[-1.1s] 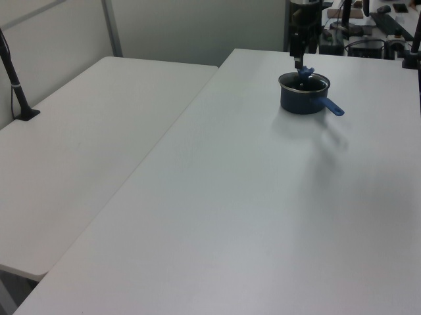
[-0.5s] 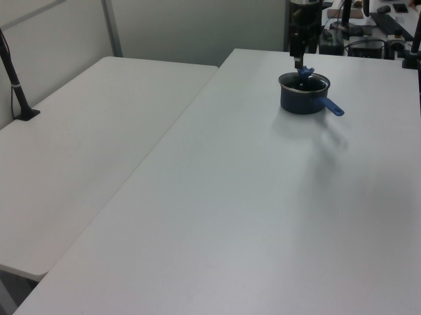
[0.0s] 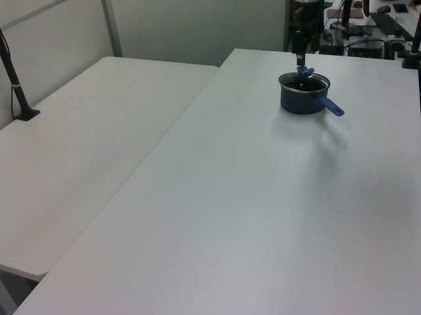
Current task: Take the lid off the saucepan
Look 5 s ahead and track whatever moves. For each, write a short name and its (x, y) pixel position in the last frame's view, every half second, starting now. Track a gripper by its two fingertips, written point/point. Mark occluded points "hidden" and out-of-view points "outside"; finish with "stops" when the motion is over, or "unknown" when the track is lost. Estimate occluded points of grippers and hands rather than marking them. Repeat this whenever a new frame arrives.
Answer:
glass lid with blue knob: (304, 80) (304, 80) (304, 80) (304, 80) (304, 80) (304, 80) (303, 78) (298, 73) (290, 73) (282, 90) (278, 117)
robot gripper: (301, 65)/(314, 51) (320, 44)/(332, 33) (317, 51)/(327, 42) (306, 68)/(316, 58) (301, 77)/(311, 67) (300, 79)/(307, 71) (300, 76)/(306, 70) (296, 70)/(302, 65) (288, 70)/(294, 64) (279, 87)/(285, 80) (274, 114)/(280, 106)

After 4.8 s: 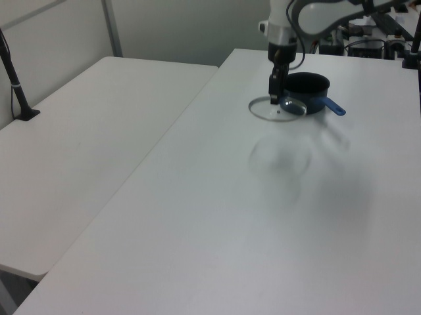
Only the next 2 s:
glass lid with blue knob: (278, 107) (279, 133) (284, 153) stops
robot gripper: (274, 104)/(280, 96) (274, 130)/(281, 121) (280, 152)/(286, 143) (281, 153)/(287, 143) (277, 130)/(286, 114)

